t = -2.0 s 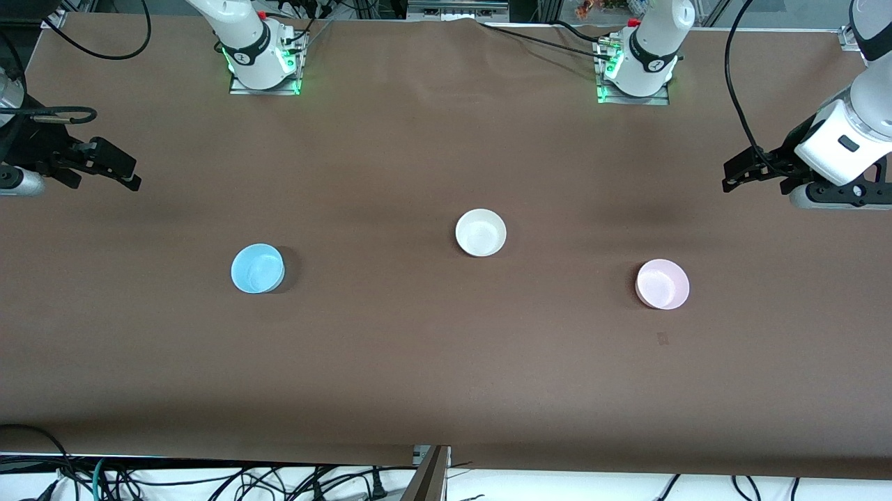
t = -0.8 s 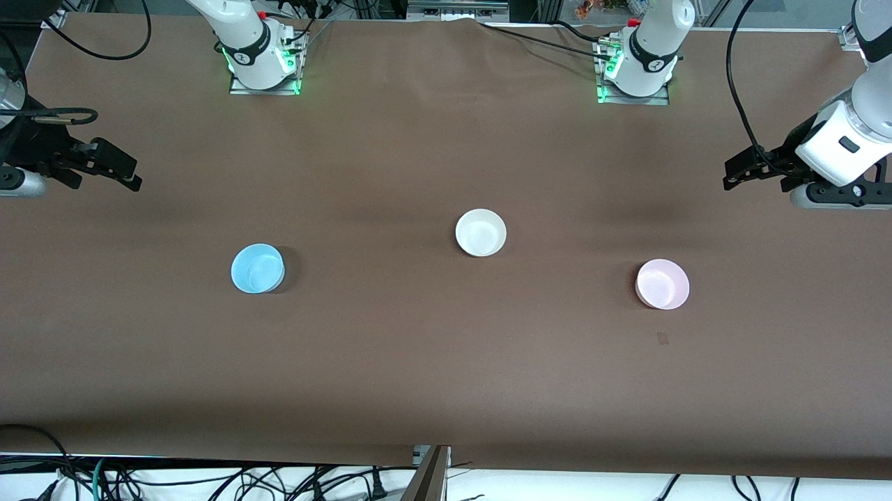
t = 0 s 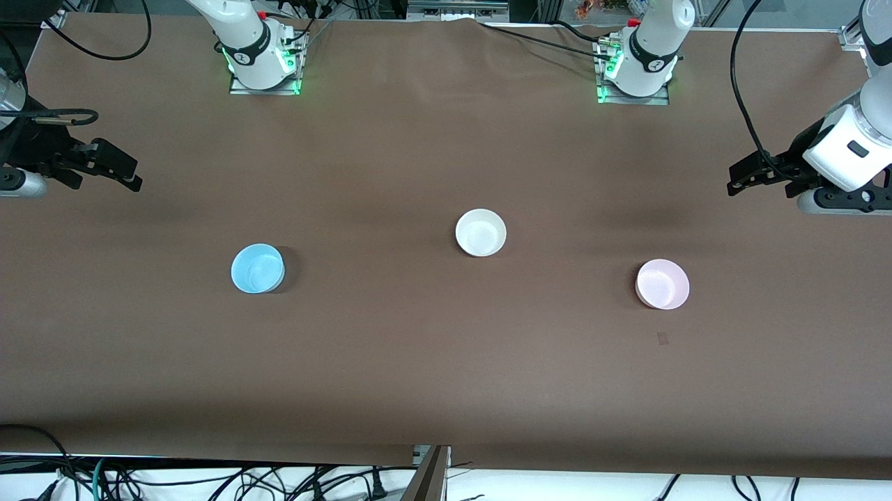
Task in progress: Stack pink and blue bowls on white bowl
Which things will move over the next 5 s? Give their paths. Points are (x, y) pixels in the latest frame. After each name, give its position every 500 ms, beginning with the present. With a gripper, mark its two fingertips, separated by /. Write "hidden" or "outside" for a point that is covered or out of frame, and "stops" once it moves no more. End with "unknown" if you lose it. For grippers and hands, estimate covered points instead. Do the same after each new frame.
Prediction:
pink bowl: (662, 284) (662, 284) (662, 284) (662, 284) (662, 284) (666, 279) (645, 275) (601, 271) (553, 254) (503, 230) (484, 224)
robot's left gripper: (731, 190)/(784, 192) (737, 248)/(784, 247) (702, 297)/(743, 299) (679, 282)/(714, 297) (672, 283)/(694, 301) (683, 292)/(684, 292) (679, 296)/(681, 297) (632, 282)/(633, 282) (548, 251)/(550, 251) (509, 225)/(511, 225) (500, 227)/(502, 227)

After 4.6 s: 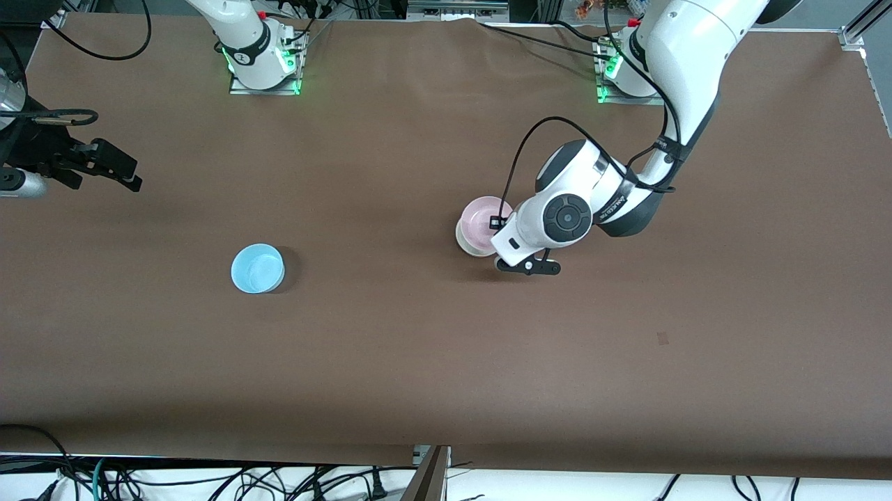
blue bowl: (258, 269) (258, 269) (258, 269) (258, 269) (258, 269) (258, 269) (258, 269) (258, 269) (258, 269) (268, 268) (312, 262)
robot's left gripper: (509, 225)/(511, 225) (499, 226)/(500, 226) (496, 231)/(498, 231) (496, 231)/(498, 231) (484, 229)/(508, 230) (517, 236)/(558, 238) (588, 226)/(634, 232) (674, 206)/(729, 209) (753, 185)/(812, 186) (760, 198)/(812, 199) (762, 159)/(818, 162)
robot's right gripper: (81, 184)/(136, 187) (70, 184)/(125, 188) (92, 186)/(145, 190) (119, 203)/(168, 206) (151, 232)/(196, 231) (182, 259)/(223, 256) (203, 276)/(241, 271) (214, 277)/(246, 270) (233, 274)/(237, 273) (233, 273)/(234, 273) (291, 263)/(291, 263)

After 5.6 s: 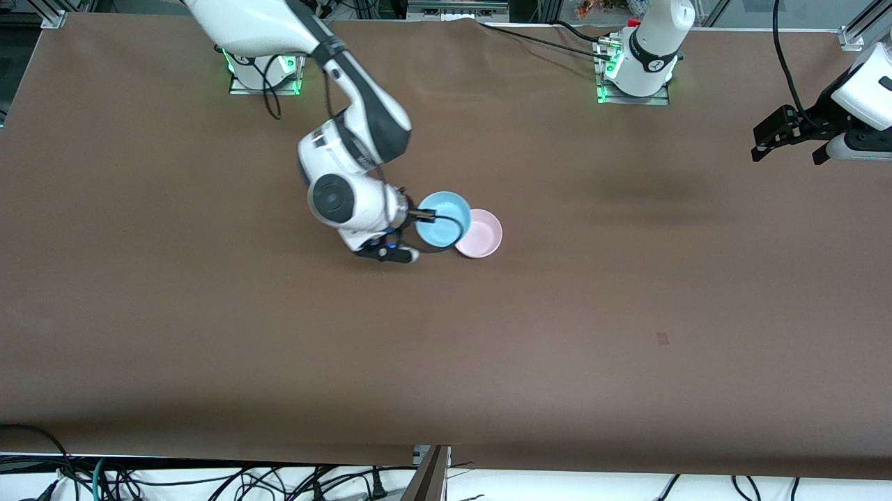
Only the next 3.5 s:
blue bowl: (443, 218) (476, 218) (479, 225) (478, 231) stops
robot's left gripper: (756, 157)/(812, 159) (763, 179)/(820, 181) stops
robot's right gripper: (420, 216)/(421, 216) (456, 215)/(456, 215) (454, 222)/(455, 222) (455, 228)/(456, 228) (452, 231)/(460, 233) (431, 221)/(466, 230) (295, 193)/(340, 203) (199, 182)/(244, 198)

